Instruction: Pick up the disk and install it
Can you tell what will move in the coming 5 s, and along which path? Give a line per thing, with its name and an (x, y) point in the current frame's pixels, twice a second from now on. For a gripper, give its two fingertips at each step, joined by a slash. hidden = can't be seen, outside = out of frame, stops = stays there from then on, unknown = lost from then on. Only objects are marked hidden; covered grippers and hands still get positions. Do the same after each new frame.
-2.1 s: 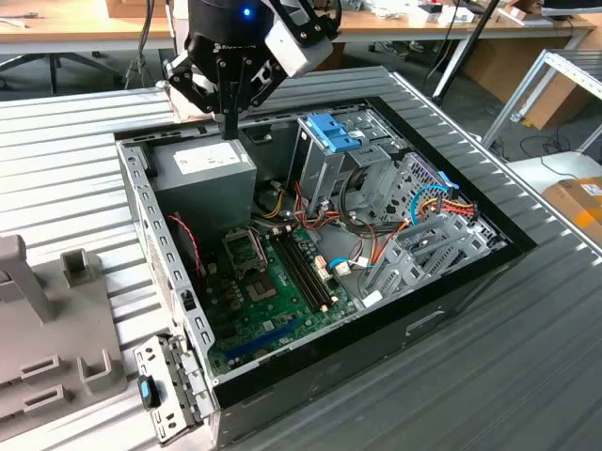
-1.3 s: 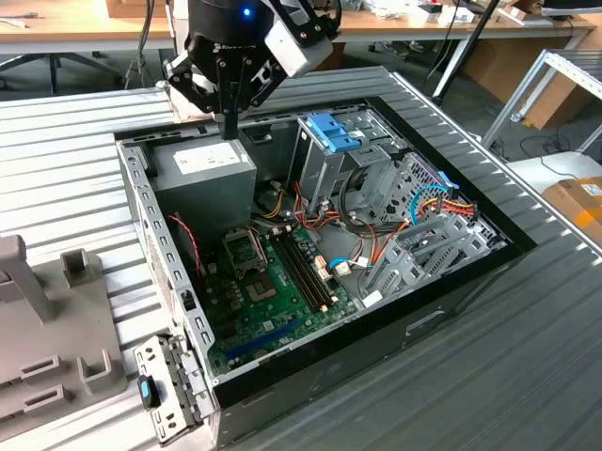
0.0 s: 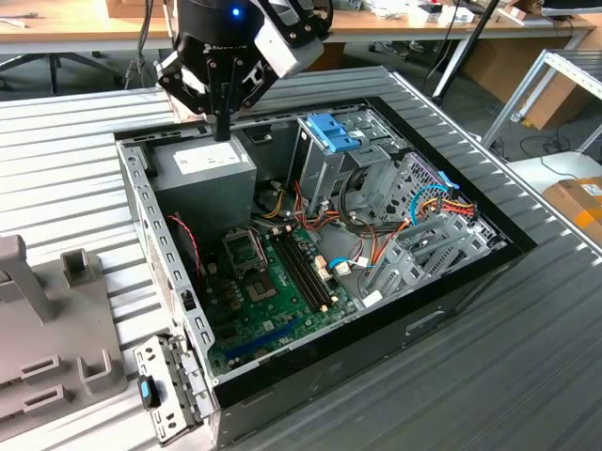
gripper: (220, 139)/(220, 139) (215, 140)/(214, 140) (209, 141)/(208, 141) (205, 142)/(205, 142) (201, 143)/(200, 143) (195, 144)/(194, 144) (190, 145)/(190, 145) (183, 146)/(183, 146) (177, 147)/(176, 147) (168, 149)/(168, 149) (162, 150)/(161, 150)

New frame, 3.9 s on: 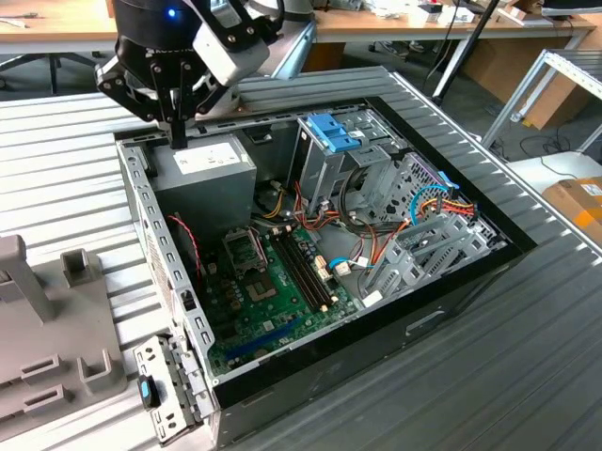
gripper: (178, 147)/(178, 147) (171, 148)/(170, 148) (163, 150)/(162, 150) (157, 151)/(156, 151) (148, 153)/(148, 153) (145, 153)/(145, 153) (144, 154)/(143, 154) (140, 154)/(139, 154) (133, 156)/(132, 156) (126, 157)/(126, 157) (122, 158)/(121, 158)

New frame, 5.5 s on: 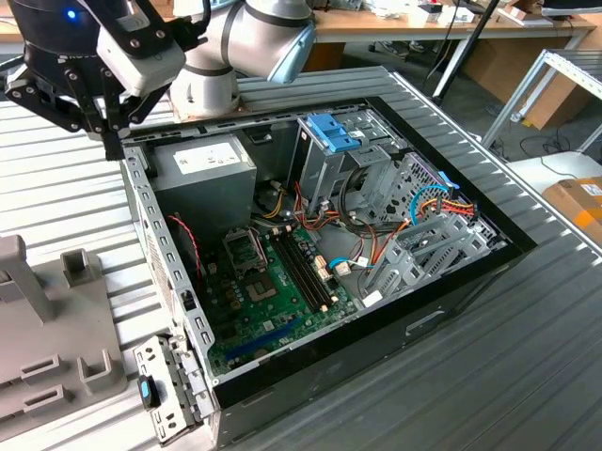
gripper: (116, 159)/(115, 159) (111, 160)/(110, 160) (106, 161)/(105, 161) (95, 163)/(95, 163) (89, 164)/(88, 164) (81, 165)/(80, 165) (70, 167)/(70, 167) (63, 169)/(62, 169) (62, 169)/(62, 169) (57, 170)/(56, 170) (43, 172)/(42, 172)

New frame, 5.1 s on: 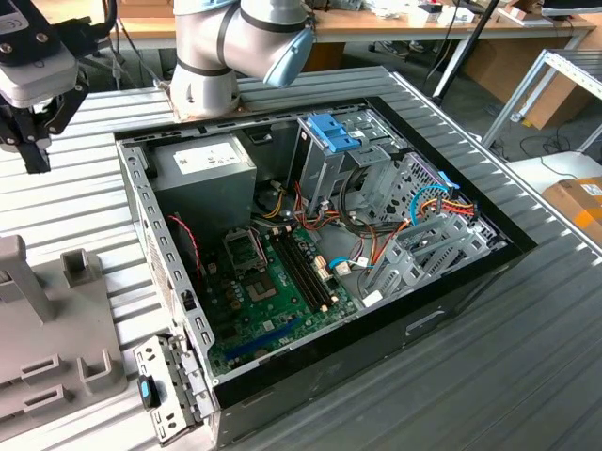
gripper: (41, 172)/(40, 172) (32, 174)/(32, 174) (30, 174)/(29, 175) (23, 176)/(23, 176) (22, 176)/(22, 176) (17, 176)/(16, 176) (2, 179)/(1, 179) (0, 179)/outside outside stops

